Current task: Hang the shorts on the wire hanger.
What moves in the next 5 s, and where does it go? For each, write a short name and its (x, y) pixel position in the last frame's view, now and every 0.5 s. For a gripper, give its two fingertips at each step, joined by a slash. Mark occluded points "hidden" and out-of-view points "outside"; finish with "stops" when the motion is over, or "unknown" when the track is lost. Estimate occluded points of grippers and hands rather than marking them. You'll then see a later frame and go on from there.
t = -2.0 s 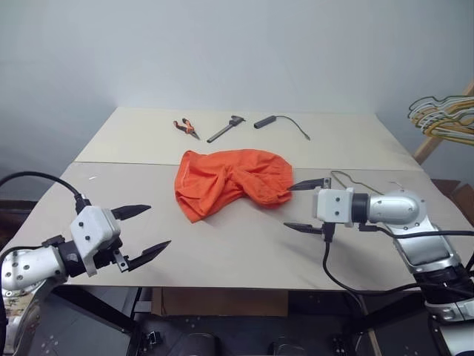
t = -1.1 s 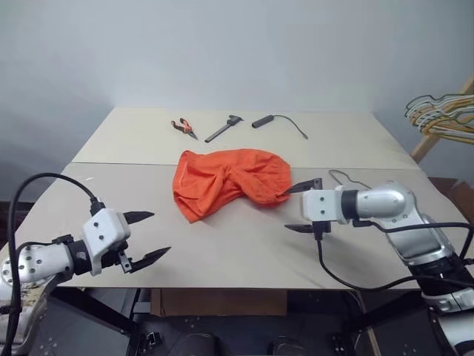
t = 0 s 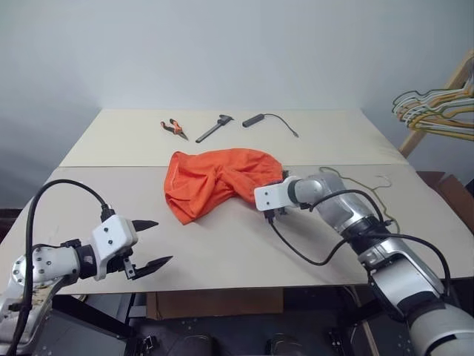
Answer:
orange shorts: (221, 181) (221, 181) (219, 181) (219, 181) (219, 181) (216, 199) (216, 224) (216, 235) (216, 237) (214, 236) (205, 228)
green wire hanger: (363, 197) (363, 197) (361, 196) (361, 196) (361, 196) (358, 195) (354, 194) (353, 194) (352, 194) (354, 188) (351, 166)
left gripper: (159, 223)/(173, 256) (166, 202)/(184, 234) (187, 196)/(201, 223) (189, 195)/(198, 215) (185, 199)/(188, 205) (169, 239)/(170, 243) (163, 298)/(163, 302) (163, 304)/(162, 316) (167, 259)/(165, 303) (203, 181)/(215, 218) (213, 179)/(224, 214)
right gripper: (259, 187)/(261, 209) (258, 197)/(258, 202) (256, 199)/(256, 202) (257, 199)/(257, 202) (258, 199)/(258, 203) (269, 217)/(269, 220) (281, 239)/(282, 242) (290, 241)/(293, 250) (312, 208)/(316, 238) (352, 163)/(331, 186) (375, 163)/(354, 182)

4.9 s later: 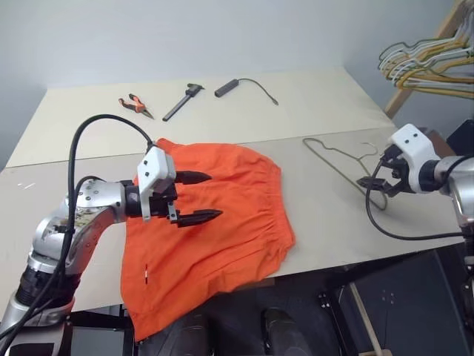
orange shorts: (204, 230) (208, 222) (208, 222) (210, 221) (211, 230) (214, 235) (214, 236) (213, 236) (207, 236) stops
green wire hanger: (349, 168) (358, 162) (358, 162) (358, 166) (316, 131) (257, 107) (241, 110) (232, 107) (187, 80) (157, 90) (164, 94)
left gripper: (212, 177)/(223, 212) (218, 185)/(229, 220) (214, 191)/(225, 227) (211, 188)/(224, 222) (213, 157)/(235, 173) (213, 123)/(241, 128) (220, 107)/(234, 107) (211, 100)/(215, 100) (153, 75)/(159, 76) (104, 88)/(110, 90) (116, 93)/(121, 96)
right gripper: (378, 161)/(356, 182) (366, 173)/(344, 184) (351, 183)/(346, 186) (358, 182)/(355, 185) (316, 159)/(314, 162) (261, 151)/(259, 154) (248, 155)/(246, 158) (252, 156)/(248, 163) (270, 154)/(253, 185) (250, 180)/(249, 201) (224, 185)/(221, 208)

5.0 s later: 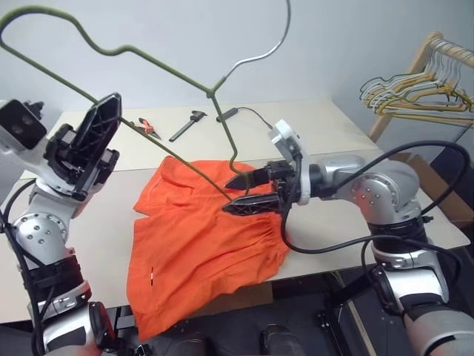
orange shorts: (205, 238) (204, 239) (204, 239) (202, 240) (196, 243) (196, 243) (196, 243) (196, 243) (197, 243) (200, 241) (205, 239)
green wire hanger: (164, 94) (169, 95) (238, 76) (310, 161) (337, 215) (325, 223) (321, 226) (315, 223) (303, 211) (293, 202) (285, 191)
left gripper: (116, 93)/(121, 96) (122, 96)/(127, 98) (165, 145)/(172, 164) (208, 204)/(209, 241) (214, 215)/(211, 252) (213, 216)/(209, 253) (213, 218)/(209, 255) (212, 218)/(210, 255) stops
right gripper: (224, 185)/(221, 208) (221, 194)/(219, 203) (255, 181)/(254, 184) (316, 223)/(316, 226) (346, 267)/(346, 271) (334, 273)/(334, 276) (329, 273)/(329, 276) (323, 270)/(323, 272) (312, 258)/(312, 260) (304, 246)/(304, 249) (299, 235)/(299, 238)

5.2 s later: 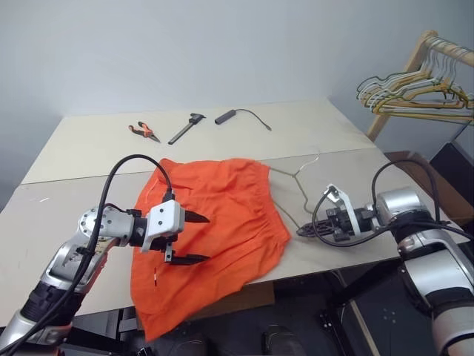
orange shorts: (207, 239) (206, 235) (194, 239) (182, 242) (181, 244) (180, 244) (179, 244) (177, 243) (175, 242) (174, 240) (183, 238)
green wire hanger: (282, 187) (267, 182) (236, 189) (221, 184) (218, 186) (218, 186) (215, 184) (214, 176) (212, 169) (212, 165) (211, 169)
left gripper: (210, 221)/(210, 257) (201, 177)/(207, 213) (183, 127)/(193, 163) (190, 159)/(186, 192) (196, 174)/(191, 195) (193, 187)/(192, 190) (190, 184)/(189, 187) (189, 178)/(188, 181) (187, 172)/(185, 175) stops
right gripper: (297, 231)/(297, 234) (289, 223)/(289, 226) (279, 216)/(279, 219) (266, 210)/(266, 213) (264, 208)/(264, 211) (267, 201)/(266, 208) (284, 182)/(274, 203) (306, 197)/(288, 213) (258, 216)/(242, 228) (244, 214)/(242, 217) (255, 210)/(254, 213)

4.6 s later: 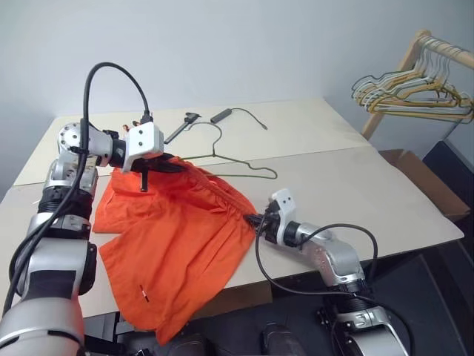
orange shorts: (174, 240) (186, 238) (197, 236) (205, 233) (207, 229) (207, 231) (206, 234) (206, 235) (206, 235) (216, 230) (258, 217)
green wire hanger: (212, 164) (211, 170) (210, 177) (211, 182) (216, 185) (215, 186) (214, 187) (214, 187) (215, 186) (230, 174) (290, 151)
left gripper: (186, 168)/(184, 171) (185, 171)/(183, 174) (184, 174)/(182, 177) (184, 176)/(183, 179) (189, 177)/(187, 179) (188, 179)/(186, 181) (187, 181)/(185, 183) (186, 182)/(185, 185) (188, 181)/(186, 184) (185, 156)/(189, 171) (188, 116)/(200, 150)
right gripper: (244, 215)/(243, 217) (258, 209)/(256, 211) (271, 203)/(270, 205) (274, 196)/(273, 199) (260, 190)/(259, 193) (263, 189)/(260, 201) (266, 189)/(260, 209) (266, 190)/(259, 213) (259, 193)/(253, 206) (267, 192)/(263, 198) (314, 187)/(312, 191)

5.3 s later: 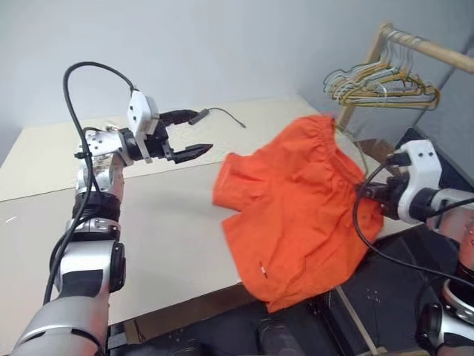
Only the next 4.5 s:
orange shorts: (299, 210) (376, 190) (399, 187) (403, 188) (408, 190) (412, 192) (414, 195) (420, 203) (438, 228) (453, 249)
green wire hanger: (344, 140) (437, 126) (468, 125) (470, 128) (473, 131) hidden hidden hidden hidden hidden
left gripper: (199, 113)/(213, 145) (208, 120)/(221, 152) (208, 123)/(221, 155) (204, 123)/(219, 155) (201, 123)/(218, 155) (201, 124)/(217, 156) (197, 121)/(213, 152) (175, 131)/(190, 163) (142, 167)/(161, 194) (133, 192)/(154, 216)
right gripper: (357, 187)/(355, 191) (417, 154)/(415, 157) (435, 141)/(433, 143) (436, 136)/(434, 139) (441, 133)/(437, 137) (461, 129)/(446, 137) (469, 109)/(441, 116) (413, 99)/(382, 111) (331, 126)/(305, 148) (283, 159)/(263, 188)

